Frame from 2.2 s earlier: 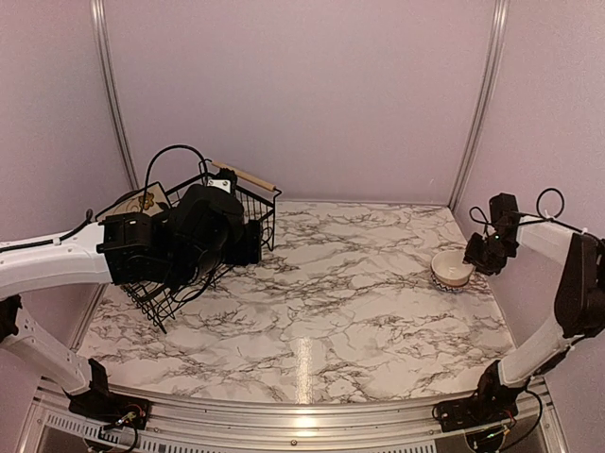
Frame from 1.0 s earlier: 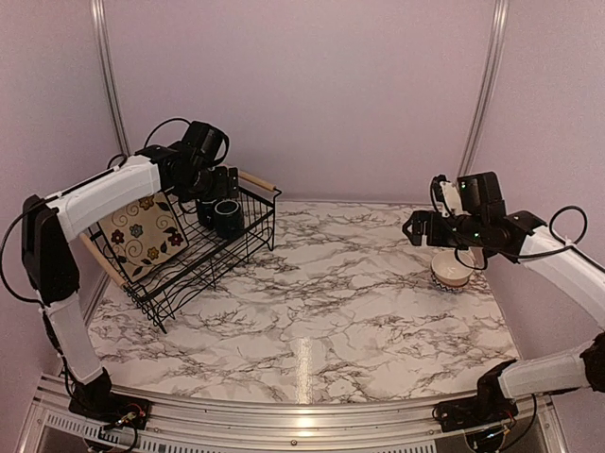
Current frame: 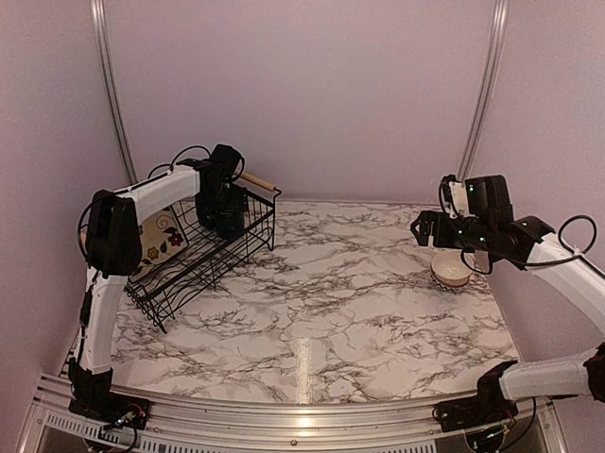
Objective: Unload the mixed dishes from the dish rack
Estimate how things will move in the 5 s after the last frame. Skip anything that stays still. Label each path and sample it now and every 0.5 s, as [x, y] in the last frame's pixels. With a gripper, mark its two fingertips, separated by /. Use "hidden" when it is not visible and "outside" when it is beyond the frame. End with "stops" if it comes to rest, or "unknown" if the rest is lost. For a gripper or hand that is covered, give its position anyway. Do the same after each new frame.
dark green mug: [229, 219] [228, 220] [227, 222] [221, 228] [208, 222] [223, 198] [279, 202] [309, 215] [319, 219] [334, 222] [365, 228]
robot's left gripper: [209, 211]/[240, 208] [212, 213]/[242, 210] [212, 213]/[240, 210] [205, 220]/[233, 219] [190, 212]/[221, 207] [202, 191]/[222, 171] [274, 203]/[268, 175] [306, 217]/[297, 187] [318, 225]/[308, 193] [314, 230]/[310, 198] [257, 216]/[269, 190]
robot's right gripper: [412, 227]/[446, 230] [412, 227]/[446, 231] [410, 229]/[444, 232] [409, 228]/[443, 232] [407, 224]/[439, 230] [396, 226]/[420, 234] [333, 235]/[349, 237] [330, 218]/[337, 220] [332, 216]/[335, 217] [339, 225]/[340, 225] [385, 229]/[386, 230]

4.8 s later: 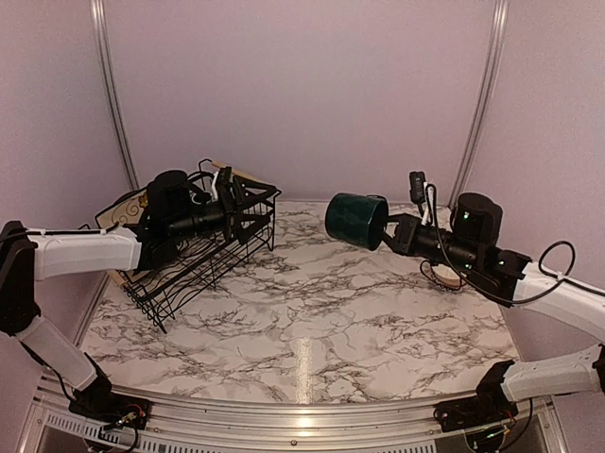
dark green mug: [356, 221] [381, 242] [395, 254] [404, 269] [408, 269] stops
robot's left gripper: [269, 219]/[276, 191] [235, 203]/[253, 180] [221, 206]/[241, 185] [216, 208]/[236, 187] [213, 210]/[235, 189] [213, 211]/[235, 191] [212, 211]/[235, 192] [200, 195]/[233, 181] [191, 197]/[224, 193] [196, 208]/[224, 207] [190, 219]/[218, 218]
robot's right gripper: [371, 221]/[372, 221] [401, 245]/[402, 245] [420, 248]/[421, 248] [420, 268]/[421, 268] [423, 267]/[425, 267] [422, 265]/[427, 265] [418, 257]/[432, 256] [423, 239]/[444, 239] [423, 235]/[444, 236] [420, 231]/[449, 232] [421, 221]/[455, 224]

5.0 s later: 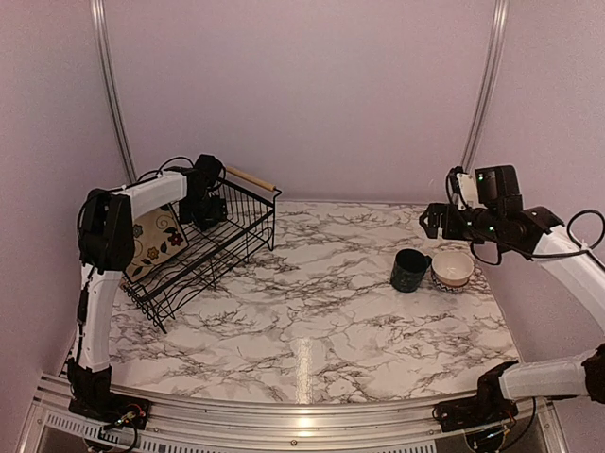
dark blue mug: [206, 211] [206, 211] [208, 211] [209, 210] [205, 199] [205, 182] [236, 162] [288, 183] [314, 206] [331, 218] [343, 225]
robot's left gripper: [191, 220]/[219, 219] [198, 218]/[215, 217] [201, 220]/[209, 220] [204, 218]/[208, 218] [200, 206]/[204, 206] [191, 196]/[194, 195] [227, 184]/[228, 182] [276, 201]/[277, 198] [306, 228]/[307, 225] [325, 241]/[326, 238] [324, 246]/[331, 236]
robot's right gripper: [422, 219]/[455, 223] [442, 204]/[477, 213] [434, 208]/[468, 214] [430, 207]/[464, 213] [432, 205]/[465, 212] [425, 209]/[457, 214] [402, 212]/[427, 219] [360, 218]/[375, 227] [341, 205]/[346, 212] [335, 202]/[336, 209] [332, 211]/[332, 212]

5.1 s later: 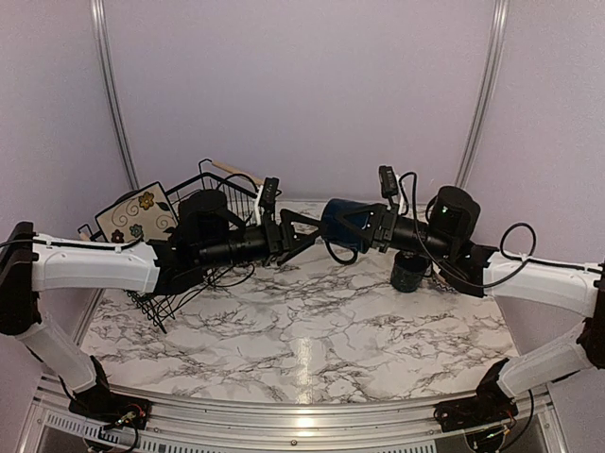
dark blue mug: [346, 226] [398, 251] [426, 290] [430, 297] [426, 299] stops
square floral plate: [142, 232] [142, 232] [142, 232] [142, 232] [142, 232] [142, 232] [142, 232] [143, 232] [146, 230] [150, 228] [153, 226]
robot's left gripper: [313, 240]/[325, 227] [277, 226]/[301, 220] [274, 223]/[300, 220] [264, 216]/[290, 212] [235, 216]/[267, 210] [159, 205]/[197, 194] [81, 202]/[113, 182] [98, 218]/[120, 200] [101, 217]/[117, 206] [106, 216]/[119, 208] [109, 216]/[120, 210]
robot's right gripper: [338, 213]/[339, 215] [382, 242]/[384, 243] [409, 292]/[412, 292] [413, 298]/[416, 298] [412, 301]/[416, 301] [404, 293]/[423, 293] [402, 277]/[430, 277] [405, 265]/[435, 266] [398, 264]/[427, 265] stops

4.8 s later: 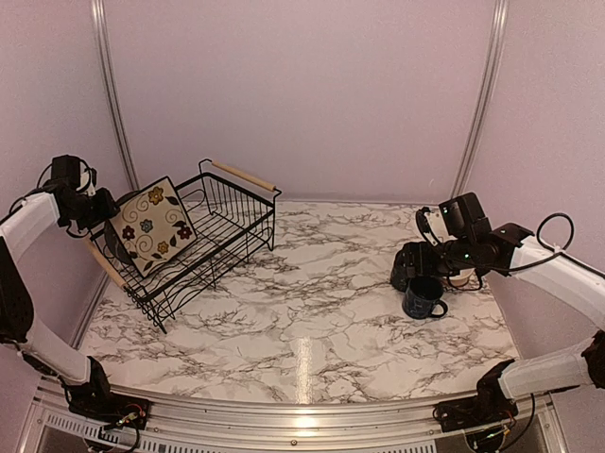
square floral plate: [152, 226] [155, 225] [158, 224] [159, 223] [161, 221] [160, 222] [162, 218] [163, 206] [169, 168] [253, 183] [301, 219]
robot's left gripper: [108, 215]/[120, 209] [113, 218]/[124, 214] [117, 222]/[129, 217] [123, 218]/[134, 213] [129, 219]/[133, 217] [130, 216]/[131, 216] [129, 212]/[130, 211] [128, 209]/[129, 207] [123, 174]/[123, 173] [199, 174]/[199, 173] [246, 207]/[247, 206]
robot's right gripper: [396, 264]/[424, 265] [395, 263]/[424, 263] [395, 263]/[423, 263] [396, 262]/[424, 262] [396, 262]/[425, 262] [398, 263]/[426, 263] [398, 262]/[427, 262] [397, 261]/[426, 261] [393, 256]/[422, 256] [368, 234]/[390, 240] [357, 208]/[366, 220]

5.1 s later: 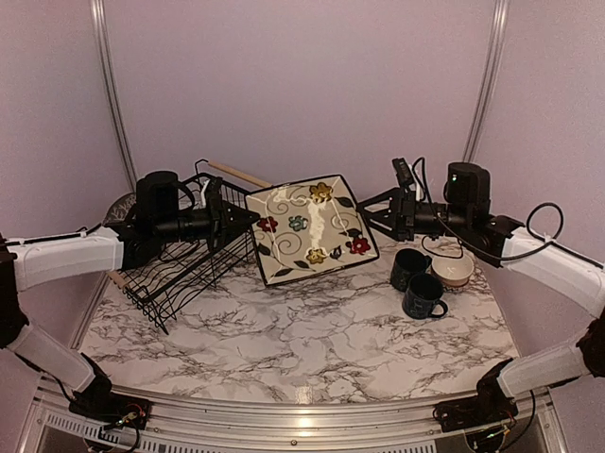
square floral plate: [311, 229] [317, 230] [323, 241] [334, 268] [344, 296] [343, 303] [341, 304] stops
robot's left gripper: [258, 218]/[258, 216] [266, 219]/[266, 217] [267, 224]/[271, 211] [218, 202]/[237, 182] [207, 193]/[227, 174] [207, 194]/[226, 174] [207, 195]/[226, 174] [207, 195]/[226, 175] [205, 194]/[226, 175] [182, 182]/[210, 166] [105, 160]/[143, 152]
robot's right gripper: [357, 208]/[363, 219] [354, 216]/[356, 225] [354, 230]/[354, 231] [374, 252]/[375, 252] [376, 290]/[377, 291] [367, 289]/[369, 290] [366, 296]/[374, 299] [359, 295]/[378, 297] [358, 272]/[382, 275] [363, 244]/[388, 246] [380, 227]/[406, 229]

